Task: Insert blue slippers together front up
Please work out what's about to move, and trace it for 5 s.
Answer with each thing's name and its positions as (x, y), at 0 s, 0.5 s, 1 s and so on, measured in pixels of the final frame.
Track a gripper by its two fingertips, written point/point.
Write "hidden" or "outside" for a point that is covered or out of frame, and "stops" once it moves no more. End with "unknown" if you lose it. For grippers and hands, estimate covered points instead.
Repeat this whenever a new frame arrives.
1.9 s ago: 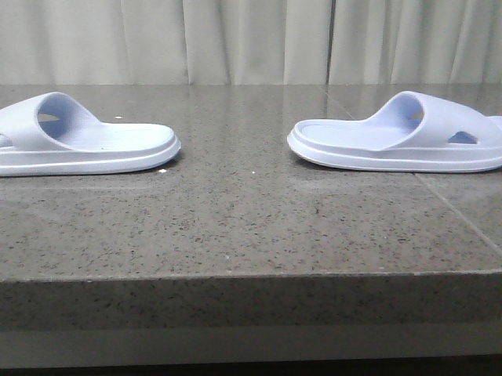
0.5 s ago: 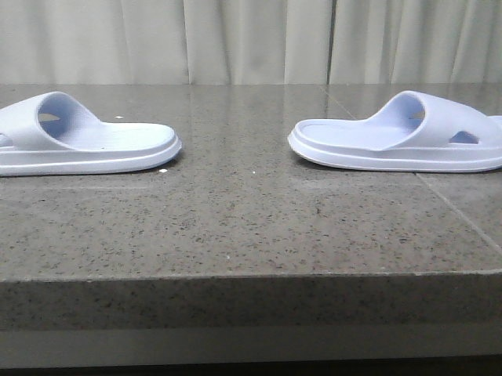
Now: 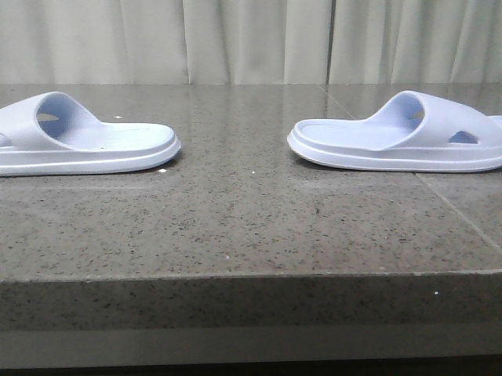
pale blue slipper: (69, 141) (69, 141) (69, 141) (69, 141) (69, 141) (69, 140) (78, 139) (95, 140) (107, 141) (109, 142) (112, 142)

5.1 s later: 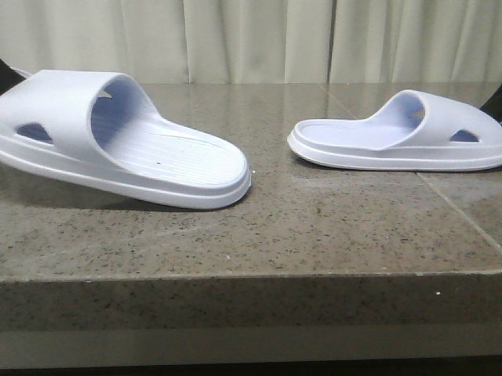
pale blue slipper: (112, 143) (162, 145) (212, 148) (235, 150) (222, 151) (216, 151) (229, 152) (235, 151) stops
pale blue slipper: (408, 139) (426, 111) (444, 83) (417, 102) (316, 120) (273, 128) (295, 125) (304, 121) (303, 119) stops
left gripper: (35, 88)/(19, 103) (82, 105)/(65, 119) (129, 122)/(111, 134) (151, 132)/(133, 143) (137, 134)/(121, 146) (132, 136)/(117, 147) (145, 133)/(127, 145) (151, 130)/(133, 143) (154, 122)/(121, 150) (49, 88)/(28, 129) outside
right gripper: (478, 117)/(500, 143) outside outside outside (358, 120)/(372, 136) (360, 119)/(373, 134) (411, 99)/(450, 130) (482, 79)/(495, 117) (497, 73)/(500, 112) outside outside

